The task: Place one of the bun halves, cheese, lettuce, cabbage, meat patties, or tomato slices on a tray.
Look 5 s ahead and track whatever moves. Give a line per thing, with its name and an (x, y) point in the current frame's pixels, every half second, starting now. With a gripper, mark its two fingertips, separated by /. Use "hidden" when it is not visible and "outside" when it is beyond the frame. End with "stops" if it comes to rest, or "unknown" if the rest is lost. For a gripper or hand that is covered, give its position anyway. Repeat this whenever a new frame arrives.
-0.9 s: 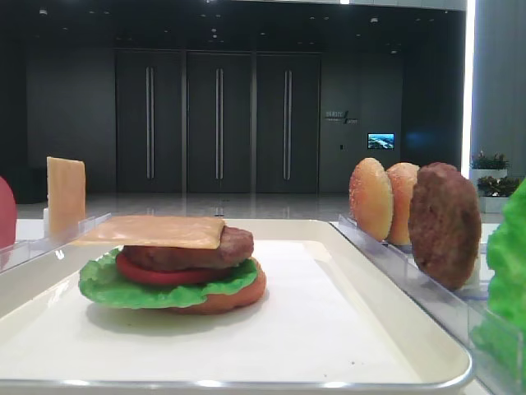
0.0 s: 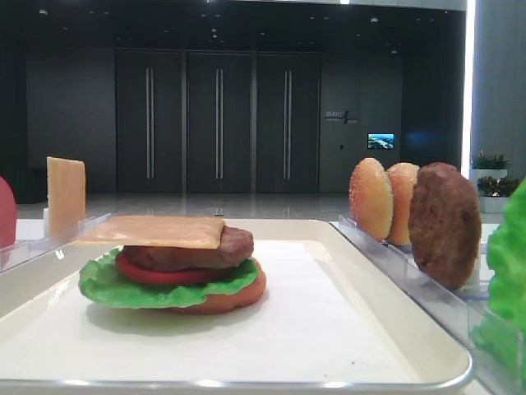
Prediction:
sesame bun top: (371, 199) (371, 199) (371, 199) (371, 199) (371, 199) (368, 190) (362, 166) (356, 141) (327, 125) (287, 130) (122, 53)
black robot gripper: outside outside outside outside outside (350, 118)/(393, 115) (345, 113)/(383, 109) (340, 107)/(373, 102) (311, 102)/(341, 95) (267, 95)/(307, 88) outside

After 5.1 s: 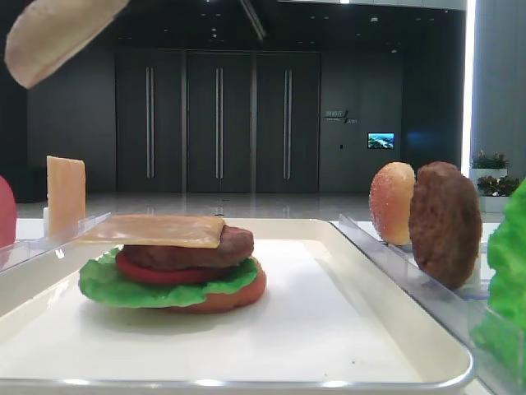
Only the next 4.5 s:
sesame bun top: (70, 26) (141, 126) (146, 176) (148, 202) (162, 214) stops
black robot gripper: outside (160, 99)/(201, 123) (152, 129)/(193, 152) (147, 138)/(204, 182) (215, 106)/(269, 144) (472, 108)/(495, 111) outside outside outside outside

